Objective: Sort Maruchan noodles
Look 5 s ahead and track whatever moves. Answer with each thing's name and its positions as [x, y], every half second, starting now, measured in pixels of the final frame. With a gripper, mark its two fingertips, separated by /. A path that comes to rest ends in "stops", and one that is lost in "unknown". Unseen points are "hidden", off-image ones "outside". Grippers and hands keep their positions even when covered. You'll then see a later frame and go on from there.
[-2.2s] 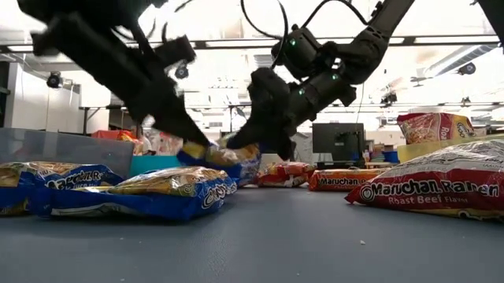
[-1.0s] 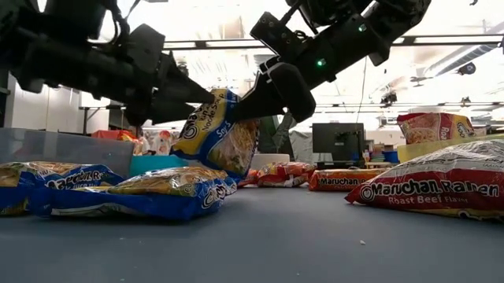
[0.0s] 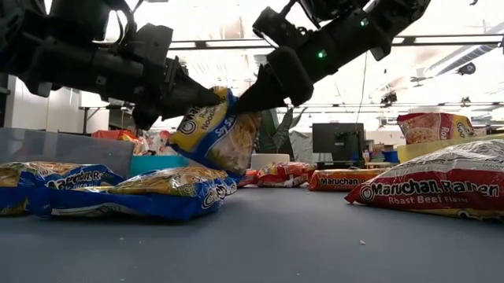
blue soy sauce ramen packet: [216, 133] [224, 80] [150, 62] [115, 61] [100, 86] [105, 112] [102, 125] [99, 130] [101, 136] [99, 140] [97, 143]
robot's left gripper: [214, 105]/[217, 100] [219, 49]/[220, 46] [161, 41]/[162, 39] [121, 33]/[121, 32] [119, 77]/[119, 78] [122, 97]/[123, 98] [111, 112]/[114, 114] [104, 106]/[107, 111] [104, 108]/[108, 113] [96, 101]/[100, 110] [59, 98]/[52, 96]
robot's right gripper: [230, 111]/[231, 110] [251, 43]/[256, 52] outside/[291, 7] [301, 7]/[301, 15] [301, 9]/[301, 17] [301, 14]/[301, 21] [301, 14]/[301, 21] [301, 14]/[301, 21] [301, 14]/[301, 21] [302, 15]/[301, 22] [303, 19]/[303, 26]

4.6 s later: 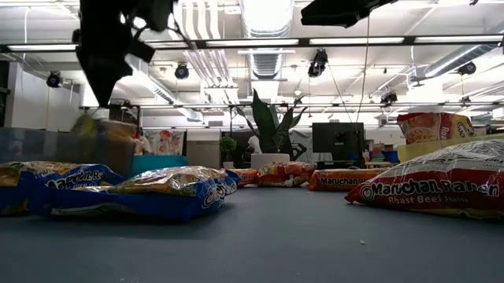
blue soy sauce ramen packet: [99, 141] [96, 144] [96, 144] [96, 144] [96, 144] [96, 144] [93, 147] [88, 153] hidden hidden hidden
robot's left gripper: [99, 98]/[103, 106] [50, 108]/[44, 107] [98, 102]/[98, 102] [107, 108]/[105, 107] [113, 122]/[112, 120] [107, 132]/[105, 133] [106, 130]/[106, 130] [102, 102]/[102, 102] [68, 142]/[68, 142] [81, 152]/[81, 152] [89, 155]/[89, 155]
robot's right gripper: [302, 15]/[301, 22] [303, 19]/[303, 26] [303, 20]/[302, 26] [303, 21]/[303, 27] [303, 21]/[303, 27] stops

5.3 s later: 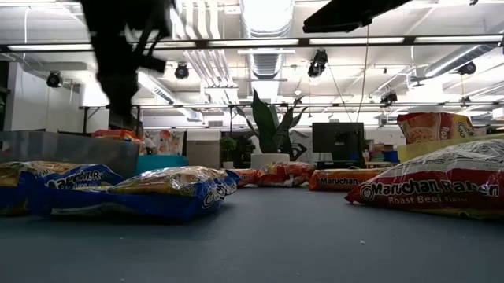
orange ramen packet: [235, 178] [235, 178] [235, 178] [235, 178] [235, 178] [240, 180] [244, 183] stops
robot's left gripper: [131, 121]/[131, 121] [205, 82]/[205, 82] [200, 99]/[200, 99] [202, 71]/[202, 71] [183, 54]/[183, 54] [186, 61]/[186, 61] [192, 87]/[192, 87] [208, 128]/[210, 125] [219, 152]/[230, 144] [223, 170]/[235, 165] [226, 157]/[238, 151]
robot's right gripper: [304, 25]/[303, 30] [305, 27]/[304, 32] [298, 63]/[303, 74] [252, 109]/[258, 112] [226, 165]/[226, 165] [229, 167]/[229, 167] [276, 138]/[276, 138] [270, 140]/[270, 140] [270, 124]/[270, 124] [277, 151]/[277, 151] [263, 157]/[263, 157]

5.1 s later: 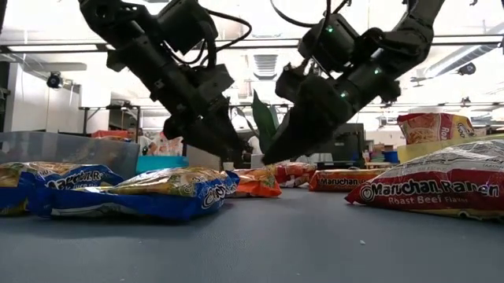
orange ramen packet: [244, 183] [239, 180] [234, 176] [233, 177] [232, 178] [232, 179] [232, 178] [235, 175] [231, 152] [204, 107] [158, 91]
robot's left gripper: [226, 156]/[238, 150] [208, 155]/[221, 148] [199, 149]/[216, 139] [192, 165]/[219, 152] [205, 175]/[233, 162] [206, 176]/[232, 165] [210, 171]/[226, 165] [215, 162]/[226, 157] [225, 128]/[233, 124] [198, 63]/[206, 62] [134, 70]/[143, 73]
robot's right gripper: [262, 162]/[262, 162] [260, 190]/[260, 190] [272, 202]/[272, 202] [271, 201]/[271, 201] [270, 200]/[270, 200] [268, 199]/[268, 199] [268, 198]/[268, 198] [264, 155]/[264, 156] [272, 101]/[272, 107] [278, 68]/[278, 75] [267, 82]/[268, 87]

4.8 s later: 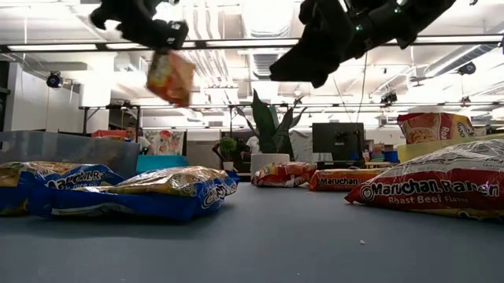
orange ramen packet: [171, 78] [140, 111] [123, 137] [124, 149] [122, 153] hidden hidden hidden hidden hidden hidden
robot's left gripper: [156, 49]/[164, 51] [112, 100]/[121, 102] [113, 110]/[122, 113] [121, 124]/[129, 128] [121, 131]/[131, 135] [116, 131]/[133, 139] [105, 111]/[125, 118] [140, 98]/[155, 101] [131, 54]/[115, 29] [116, 74]/[83, 40] [91, 170]/[51, 167]
robot's right gripper: [270, 72]/[271, 79] [262, 88]/[264, 93] [263, 90]/[264, 95] [263, 91]/[265, 96] [263, 92]/[265, 97] [264, 93]/[266, 98] [265, 95]/[267, 100] [261, 79]/[263, 89] [256, 55]/[259, 71] [281, 142]/[283, 150] [251, 146]/[261, 155]

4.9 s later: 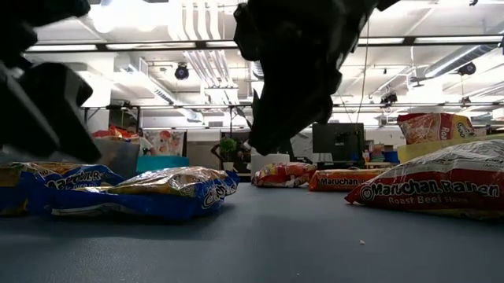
blue soy sauce ramen packet: [140, 194] [143, 194] [146, 192] [150, 186] [151, 178] [165, 172] [215, 143] [239, 131] [238, 131] [241, 137] [239, 139]
robot's left gripper: [93, 157]/[52, 149] [93, 198]/[61, 205] [97, 197]/[70, 203] [97, 198]/[70, 203] [100, 195]/[76, 200] [101, 157]/[69, 155] [151, 24]/[143, 3] [192, 60]/[194, 54] [209, 84]/[208, 68] [227, 101]/[228, 86] [229, 101]/[230, 96]
robot's right gripper: [254, 147]/[261, 153] [215, 144]/[243, 162] [206, 163]/[237, 184] [160, 161]/[189, 198] [153, 141]/[173, 175] [161, 144]/[171, 162] [221, 108]/[222, 112] [238, 108]/[237, 106] [238, 108]/[237, 106] [234, 112]/[234, 110] [233, 111]/[233, 109]

